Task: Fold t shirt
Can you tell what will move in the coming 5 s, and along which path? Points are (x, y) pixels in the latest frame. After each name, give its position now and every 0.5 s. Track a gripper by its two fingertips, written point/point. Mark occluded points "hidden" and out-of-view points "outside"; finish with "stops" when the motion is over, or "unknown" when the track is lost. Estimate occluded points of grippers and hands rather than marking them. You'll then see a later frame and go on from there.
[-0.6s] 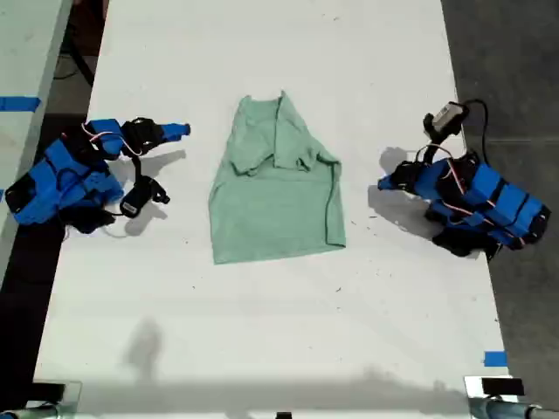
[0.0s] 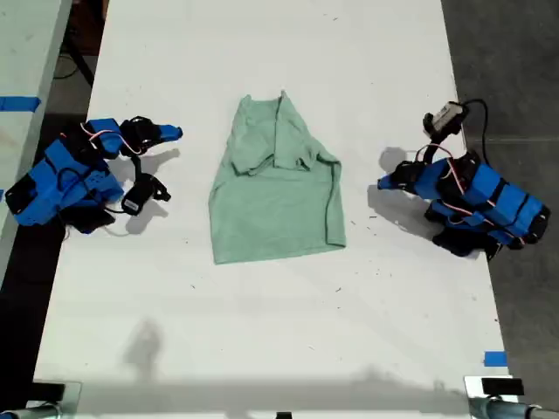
robot's right gripper: (385, 186)/(384, 186) (371, 196)/(369, 195) (346, 208)/(332, 207) (349, 188)/(348, 188) (298, 199)/(296, 199) (295, 208)/(270, 216) (362, 166)/(360, 166) (379, 190)/(378, 189) stops

